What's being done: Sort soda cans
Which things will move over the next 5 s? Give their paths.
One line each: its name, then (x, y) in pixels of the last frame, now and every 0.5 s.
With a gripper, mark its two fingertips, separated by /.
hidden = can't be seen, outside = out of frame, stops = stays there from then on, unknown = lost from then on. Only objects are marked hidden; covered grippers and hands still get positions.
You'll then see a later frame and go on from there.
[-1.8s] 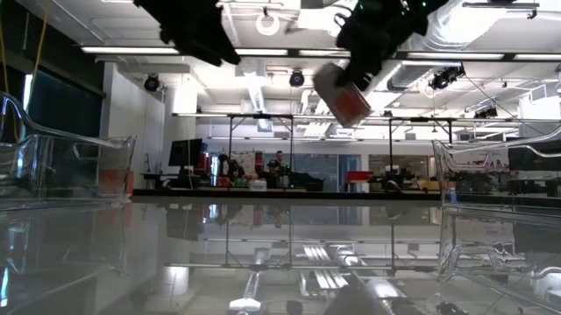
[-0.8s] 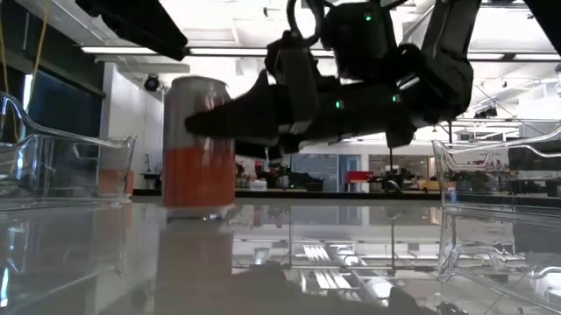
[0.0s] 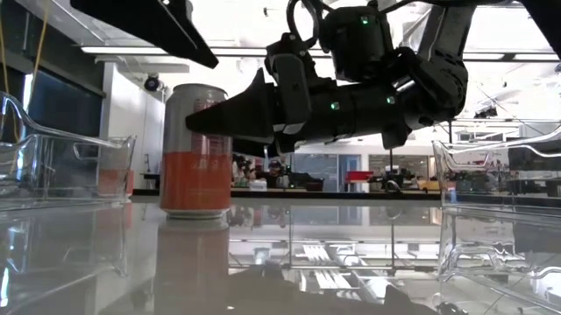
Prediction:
orange and silver soda can: (196, 151) (196, 151) (198, 151) (200, 151) (200, 151) (200, 139) (189, 63) (65, 21) (19, 83) (18, 142) (2, 141)
clear plastic bin: (54, 164) (54, 164) (54, 164) (54, 164) (54, 164) (54, 164) (54, 164) (54, 164) (57, 164) (59, 164) (75, 166)
robot's left gripper: (218, 65)/(197, 55) (220, 73)/(216, 58) (203, 105)/(216, 92) (211, 92)/(219, 77) (206, 110)/(216, 95) (213, 123)/(226, 114) (205, 45)/(213, 22) outside (32, 63)/(35, 51) (26, 117)/(33, 102) outside
robot's right gripper: (191, 122)/(203, 139) (228, 102)/(238, 119) (278, 122)/(284, 135) (276, 119)/(282, 134) (276, 120)/(283, 136) (277, 119)/(283, 136) (278, 116)/(283, 133) (273, 114)/(280, 126) (268, 98)/(274, 115) (255, 98)/(263, 116) (242, 110)/(254, 125)

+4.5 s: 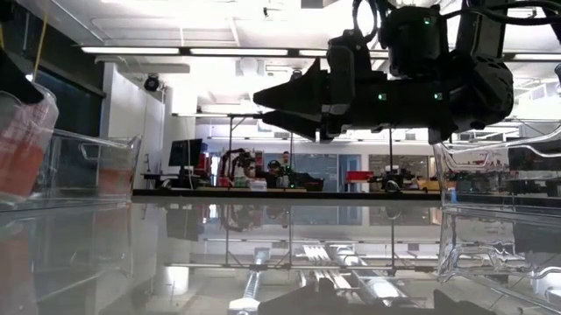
orange and silver soda can: (18, 142) (2, 141) stops
clear plastic bin: (59, 164) (75, 166) (76, 166) (72, 166) (59, 166) (52, 165) stops
robot's left gripper: (26, 117)/(33, 102) outside outside (48, 20)/outside (74, 11)/outside (97, 23)/outside (132, 69)/(153, 65) (119, 126)/(146, 125) (110, 127)/(139, 132) (110, 133)/(139, 138) (102, 141)/(133, 152)
robot's right gripper: (255, 98)/(263, 116) (242, 110)/(254, 125) (215, 113)/(224, 133) (159, 165)/(167, 169) (125, 171)/(126, 171) (154, 161)/(154, 161) (266, 170)/(266, 170) (273, 167)/(273, 167) (267, 162)/(267, 162) (265, 159)/(265, 159) (264, 158)/(264, 158)

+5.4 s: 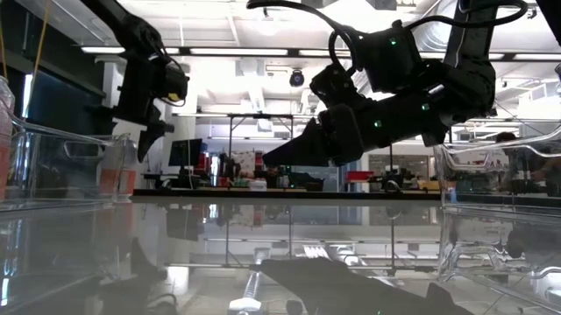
orange and silver soda can: (118, 170) (118, 166) (126, 128) (124, 68) (82, 33) (96, 29) (109, 49) (55, 20) hidden hidden hidden
robot's left gripper: (105, 152)/(137, 162) (108, 157)/(135, 164) (108, 125)/(129, 131) (135, 58)/(155, 49) (73, 31)/(102, 15) (93, 31)/(123, 16) (107, 54)/(116, 36) (78, 33)/outside outside outside outside
robot's right gripper: (264, 158)/(264, 158) (264, 158)/(264, 158) (264, 159)/(264, 159) (264, 157)/(264, 157) (264, 156)/(264, 156) (263, 154)/(263, 154) (264, 154)/(264, 154) (264, 152)/(264, 152) (250, 132)/(250, 132) (243, 118)/(243, 118) (242, 119)/(242, 119)

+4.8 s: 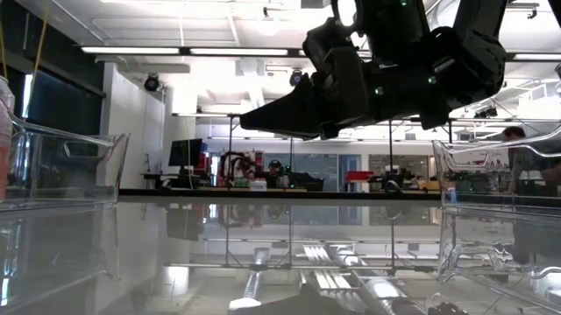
robot's right gripper: (242, 120)/(242, 120) (242, 119)/(242, 119) (242, 119)/(242, 119) (242, 119)/(242, 119) (242, 119)/(242, 119) (242, 119)/(242, 119) (227, 100)/(227, 100) (222, 99)/(222, 99) stops

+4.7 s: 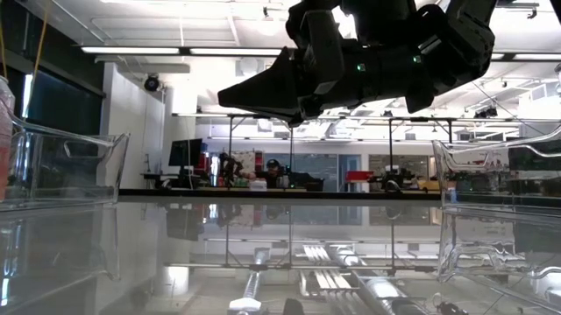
robot's left gripper: outside outside outside outside outside outside outside outside (22, 21)/outside outside outside
robot's right gripper: (221, 97)/(221, 97) (221, 97)/(221, 97) (221, 94)/(221, 94) (221, 91)/(221, 91) (221, 90)/(221, 90) (221, 89)/(221, 89) (220, 88)/(220, 88) (220, 86)/(220, 86) (228, 60)/(228, 60) outside outside

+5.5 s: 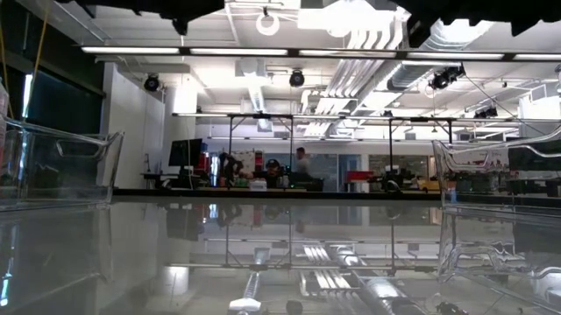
robot's left gripper: (227, 4)/(227, 3) outside (146, 45)/(146, 45) (139, 54)/(139, 54) (137, 73)/(137, 73) (138, 74)/(138, 74) (137, 71)/(137, 71) (123, 61)/(123, 61) stops
robot's right gripper: outside (405, 16)/(405, 16) (412, 55)/(412, 55) (439, 28)/(439, 28) (438, 73)/(438, 73) (436, 83)/(436, 83) (438, 81)/(438, 81) (450, 73)/(450, 73) stops

